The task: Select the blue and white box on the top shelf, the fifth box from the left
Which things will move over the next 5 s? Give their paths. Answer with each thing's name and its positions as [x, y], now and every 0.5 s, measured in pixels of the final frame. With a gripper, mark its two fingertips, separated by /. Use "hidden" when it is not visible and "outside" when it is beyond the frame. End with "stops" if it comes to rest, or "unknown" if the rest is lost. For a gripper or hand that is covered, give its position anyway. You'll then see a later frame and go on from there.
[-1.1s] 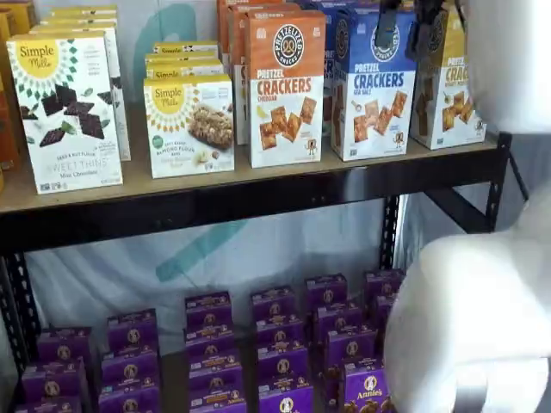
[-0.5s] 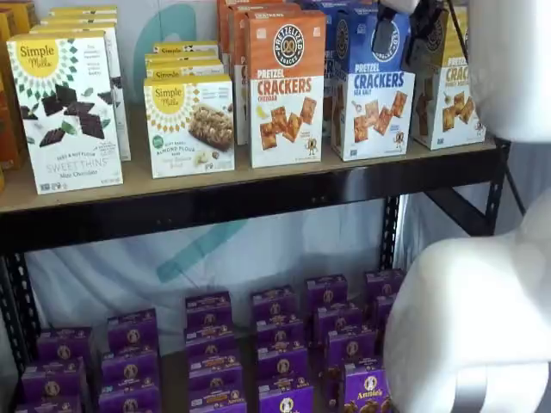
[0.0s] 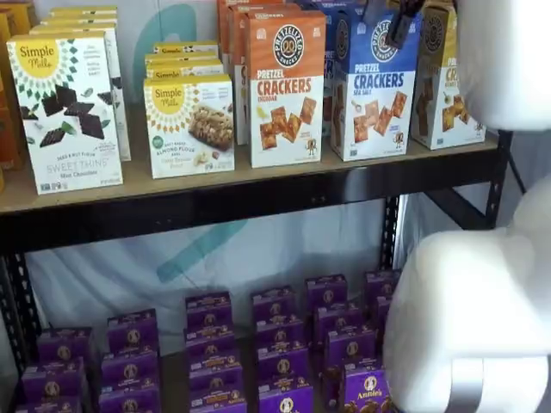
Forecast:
robot gripper: [368, 24]/[393, 46] [364, 17]/[387, 39] [360, 11]/[380, 32] [360, 12]/[378, 34] [362, 18]/[379, 39] [365, 22]/[382, 42] [368, 27]/[383, 46] [371, 34]/[384, 51] stops

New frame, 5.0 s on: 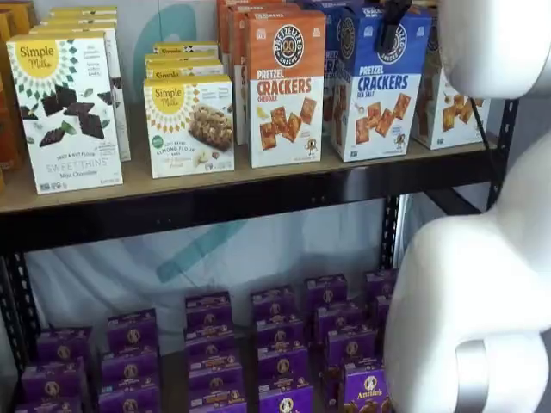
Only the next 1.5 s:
blue and white pretzel crackers box: [380, 82] [388, 89] [398, 107] [405, 121]
robot gripper: [373, 35]/[385, 52] [381, 40]/[393, 57] [392, 56]/[405, 73] [399, 70]/[412, 87]

